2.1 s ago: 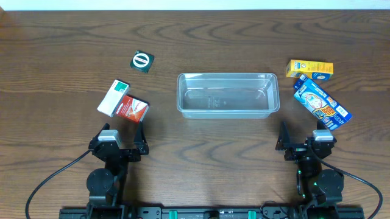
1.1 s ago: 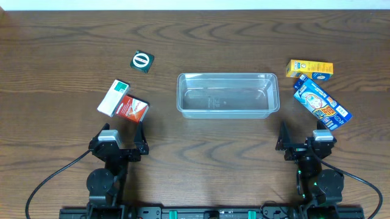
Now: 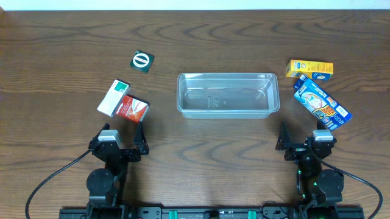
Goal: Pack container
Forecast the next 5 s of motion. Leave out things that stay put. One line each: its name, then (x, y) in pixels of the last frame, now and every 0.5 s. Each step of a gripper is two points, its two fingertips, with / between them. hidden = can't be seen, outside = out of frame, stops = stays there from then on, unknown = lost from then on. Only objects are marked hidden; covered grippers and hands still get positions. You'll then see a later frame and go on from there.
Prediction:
robot's left gripper: (109, 124)/(140, 123) (109, 124)/(140, 123) (97, 127)/(128, 121) stops
robot's right gripper: (283, 122)/(316, 121) (283, 122)/(316, 121) (286, 121)/(320, 122) (286, 122)/(319, 124) (294, 94)/(331, 95) (282, 80)/(317, 76) (329, 89)/(366, 93) (318, 92)/(347, 91) (313, 98)/(334, 95) (320, 100)/(334, 98) (321, 102)/(331, 101)

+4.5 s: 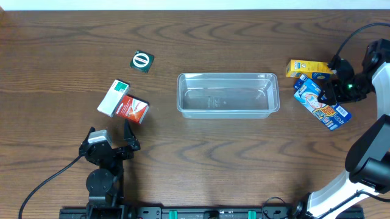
blue carton box: (322, 102) (323, 102) (323, 101) (323, 101) (321, 100) (324, 89) (309, 65) (284, 68) (259, 78) (241, 86) (238, 92)
robot's right gripper: (319, 100)/(334, 98) (320, 102)/(331, 101) (322, 101)/(328, 101) (322, 100)/(331, 100) (324, 98)/(325, 98) (324, 91)/(324, 91) (317, 63)/(318, 63) (265, 56)/(265, 55) (246, 74)/(246, 74) (243, 82)/(243, 82) (238, 89)/(238, 89)

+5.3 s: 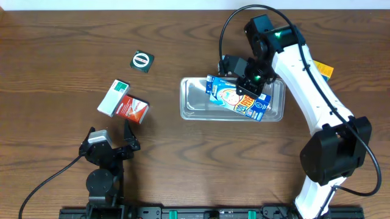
blue carton box: (239, 98) (240, 94) (241, 85) (243, 81) (245, 68) (243, 70) (240, 78) (237, 89) stops
clear plastic container: (232, 99) (233, 96) (234, 87) (234, 85) stops
robot's right gripper: (238, 92)/(238, 92) (240, 90)/(240, 90) (241, 80)/(241, 80) (243, 76)/(243, 76) (244, 64)/(244, 64) (244, 66)/(244, 66) (245, 70)/(245, 70) (242, 81)/(246, 65) (244, 81)/(247, 76) (235, 93)/(235, 93) (236, 96)/(236, 96)

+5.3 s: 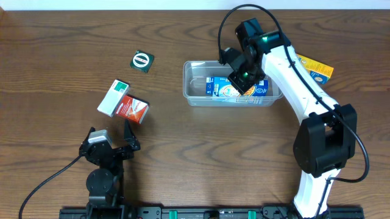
robot's right gripper: (236, 86)/(236, 86) (236, 75)/(236, 75) (213, 82)/(213, 82) (207, 89)/(207, 89) (208, 89)/(208, 89) (208, 89)/(208, 89) (208, 89)/(208, 89) (208, 89)/(208, 89) (209, 90)/(209, 90) (209, 90)/(209, 90) (205, 77)/(205, 77)

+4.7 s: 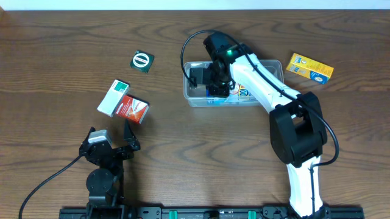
blue carton box: (235, 88) (235, 88) (235, 89) (236, 90) (238, 90) (239, 89) (239, 89) (240, 89) stops
robot's right gripper: (210, 90)/(210, 90) (207, 81)/(207, 81) (206, 90)/(206, 90) (210, 96)/(210, 96) (213, 94)/(213, 94) (212, 94)/(217, 92) (217, 93)/(222, 92) (212, 93)/(217, 92) (216, 94)/(221, 92) (210, 91)/(214, 89) (227, 59)/(239, 55)

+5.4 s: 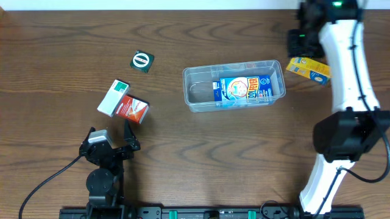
yellow carton box: (310, 68) (310, 68) (310, 68) (309, 68) (309, 70) (310, 71) (313, 68) (284, 48) (253, 64) (243, 91) (243, 91)
robot's right gripper: (294, 55)/(309, 56) (327, 52)/(345, 55) (311, 52)/(334, 44) (299, 71)/(322, 59) (302, 75)/(315, 71) (305, 78)/(315, 80) (308, 79)/(317, 81) (296, 47)/(306, 43) (242, 70)/(249, 59) (248, 75)/(255, 63) (232, 73)/(237, 67)

